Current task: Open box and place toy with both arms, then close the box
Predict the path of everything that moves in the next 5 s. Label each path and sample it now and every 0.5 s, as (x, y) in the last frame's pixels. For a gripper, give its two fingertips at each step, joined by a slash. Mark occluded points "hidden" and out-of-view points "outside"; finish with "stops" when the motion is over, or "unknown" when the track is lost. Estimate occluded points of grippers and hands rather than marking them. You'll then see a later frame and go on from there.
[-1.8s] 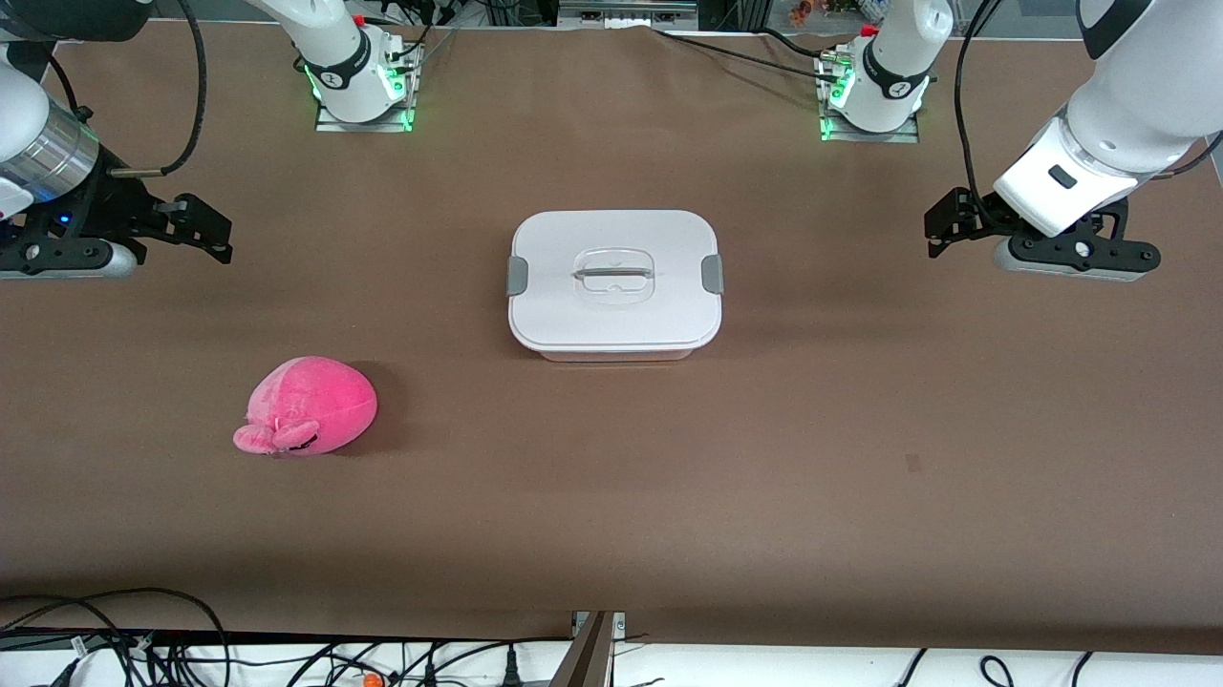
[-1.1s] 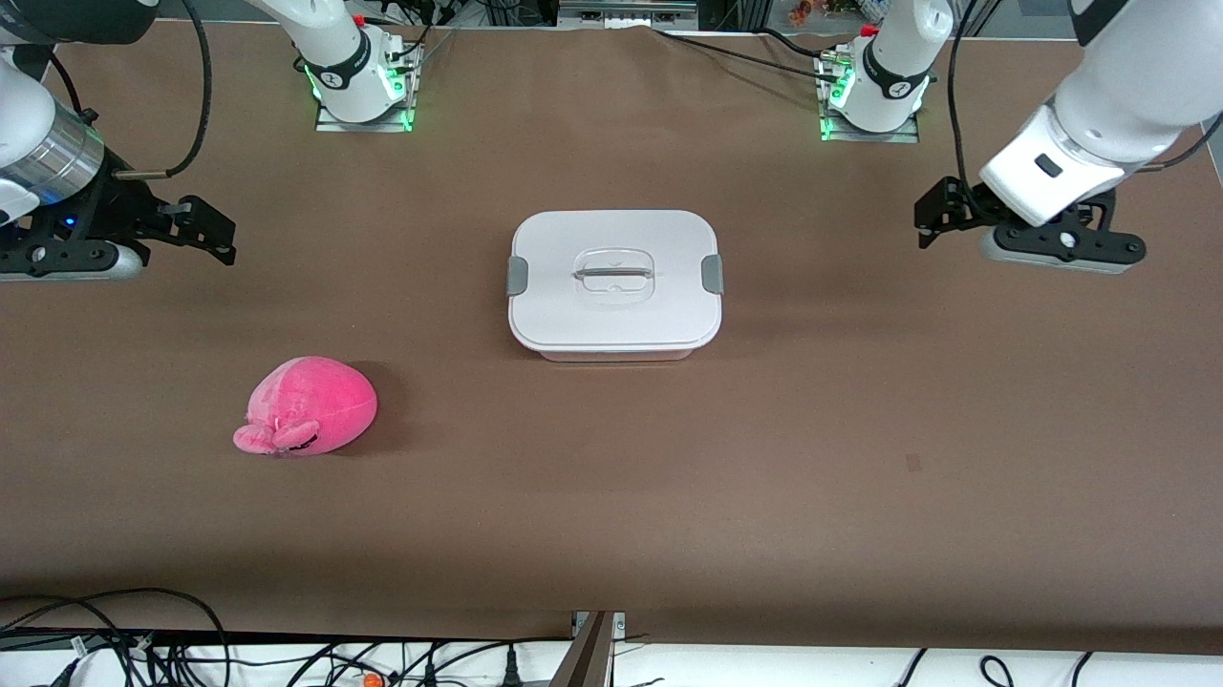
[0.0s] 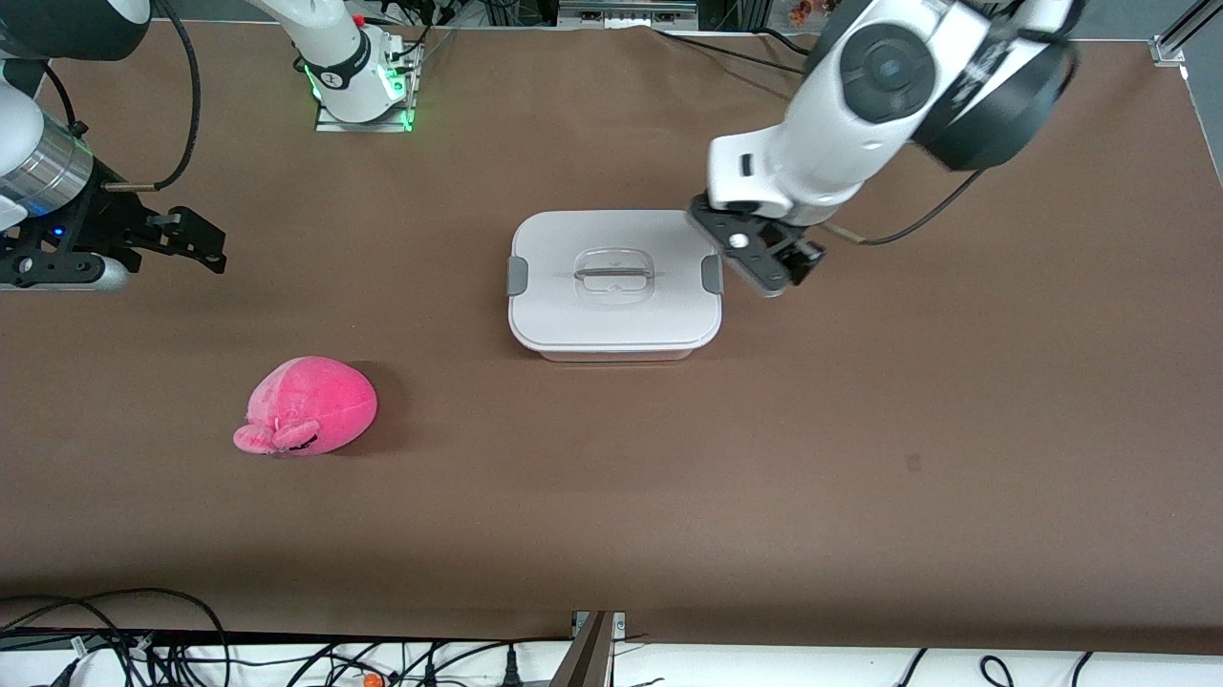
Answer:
white box lid with handle: (615, 281) (615, 281) (615, 281) (617, 280) (619, 279) (621, 279) (709, 264) (814, 247) (876, 262) (938, 278) (995, 292)
pink plush toy: (308, 406) (308, 406) (308, 406) (308, 406) (308, 406) (308, 406) (308, 406) (309, 405) (359, 373) (409, 341) (458, 309)
robot's left gripper: (721, 223)/(771, 271) (651, 263)/(672, 320) (621, 272)/(627, 313) (626, 253)/(629, 293) (624, 272)/(624, 276) (627, 273)/(627, 277) (703, 243)/(703, 248) (835, 240)/(836, 245) (999, 265)/(1000, 270) (1020, 285)/(1021, 290) (1013, 285)/(1013, 291)
robot's right gripper: (141, 265)/(219, 267) (142, 266)/(220, 267) (142, 266)/(220, 267) (158, 279)/(234, 280) (191, 309)/(260, 310) (238, 368)/(300, 362) (249, 395)/(303, 387) (271, 393)/(283, 391) (274, 397)/(277, 396) (288, 371)/(292, 369) (439, 295)/(441, 293)

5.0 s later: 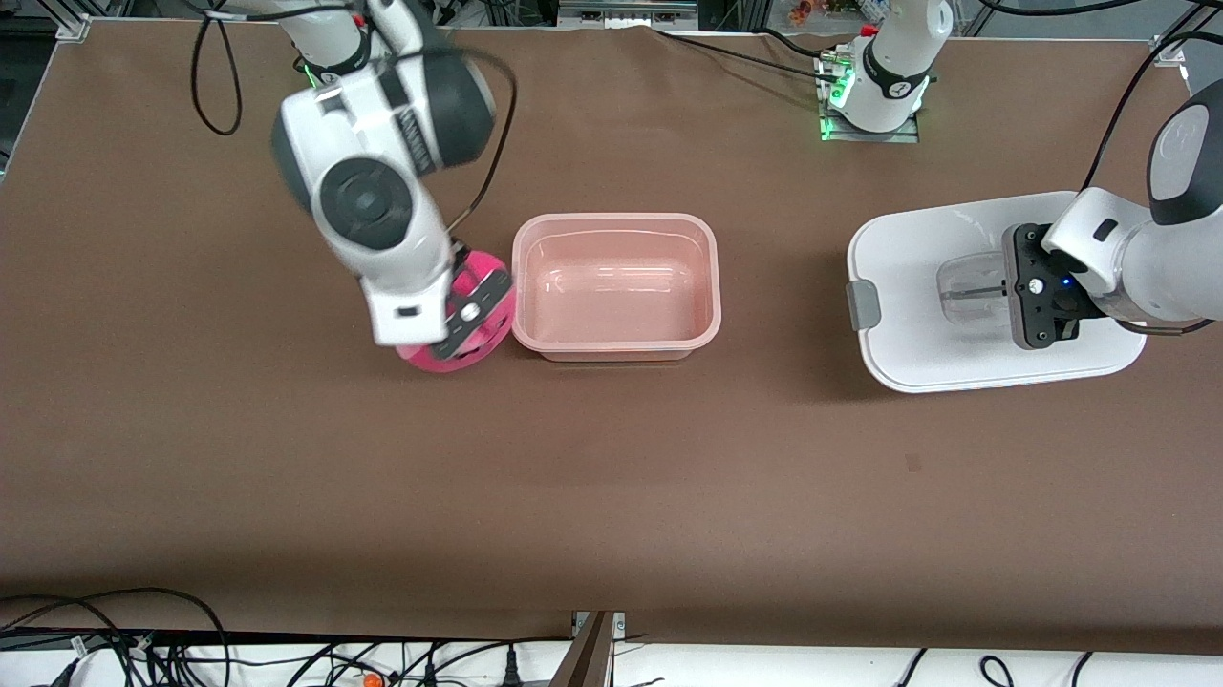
white box lid with handle: (996, 292) (986, 290) (980, 290) (976, 290) (972, 290) (968, 290) (967, 290) (960, 290) (833, 286) (678, 282) (617, 283)
pink plush toy: (455, 311) (497, 279) (548, 255) (562, 273) (575, 289) (592, 298) (607, 300) (625, 300) (625, 300) hidden hidden
robot's left gripper: (1013, 285)/(1013, 291) (1001, 285)/(1001, 290) (995, 284)/(996, 289) (994, 284)/(994, 289) (988, 283)/(988, 289) (982, 283)/(982, 288) (982, 283)/(982, 288) (978, 283)/(979, 288) (874, 268)/(874, 274) (659, 271)/(659, 276) (629, 279)/(629, 284)
robot's right gripper: (432, 301)/(434, 299) (487, 249)/(488, 246) (545, 232)/(545, 229) (558, 251)/(558, 248) (573, 273)/(573, 270) (591, 311)/(594, 292) (608, 328)/(621, 283) (551, 340)/(582, 290) (302, 331)/(374, 285) (146, 270)/(225, 234) (165, 237)/(239, 222)

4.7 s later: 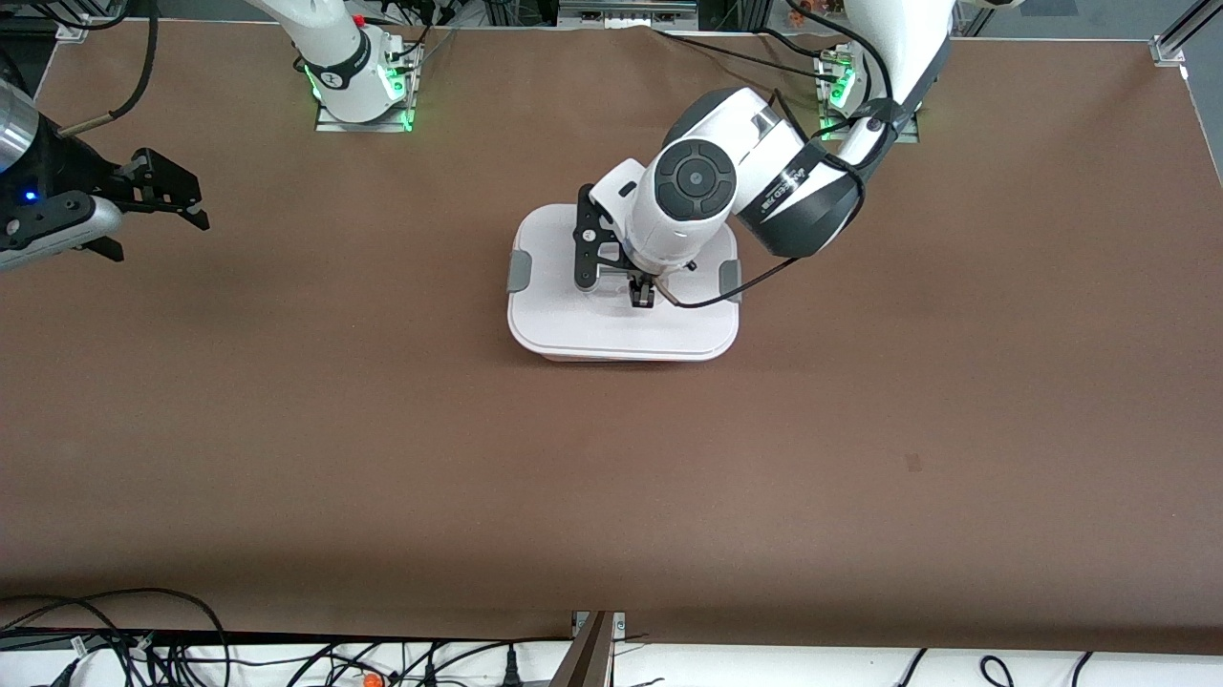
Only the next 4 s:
robot's left gripper: (637, 272)/(636, 276) (624, 276)/(624, 280) (625, 273)/(625, 277) (625, 265)/(625, 269) (633, 251)/(636, 275) (736, 196)/(773, 253) (916, 275)/(988, 303) (988, 298)/(1070, 304) (1002, 264)/(1080, 265)
robot's right gripper: (126, 253)/(204, 225) (169, 236)/(243, 224) (147, 234)/(223, 226) (122, 234)/(204, 228) (135, 221)/(216, 218) stops

